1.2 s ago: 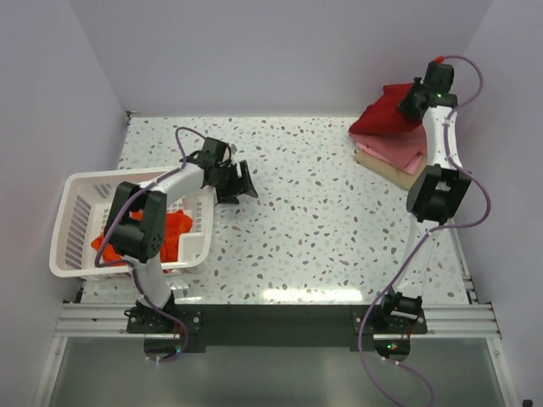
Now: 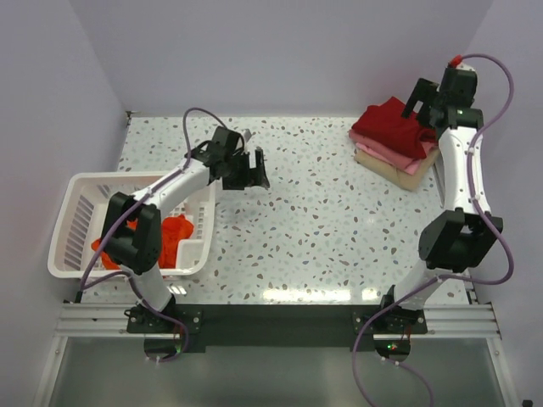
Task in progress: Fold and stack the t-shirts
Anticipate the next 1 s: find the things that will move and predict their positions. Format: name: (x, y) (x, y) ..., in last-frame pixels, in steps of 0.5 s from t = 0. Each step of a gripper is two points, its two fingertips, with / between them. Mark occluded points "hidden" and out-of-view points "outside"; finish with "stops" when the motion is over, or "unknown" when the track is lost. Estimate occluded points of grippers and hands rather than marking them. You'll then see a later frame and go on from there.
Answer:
robot's left gripper: (245, 188)/(269, 185) (239, 172)/(266, 171) (223, 167)/(253, 163)
robot's right gripper: (408, 113)/(438, 124) (331, 171)/(360, 174) (321, 187)/(350, 189)

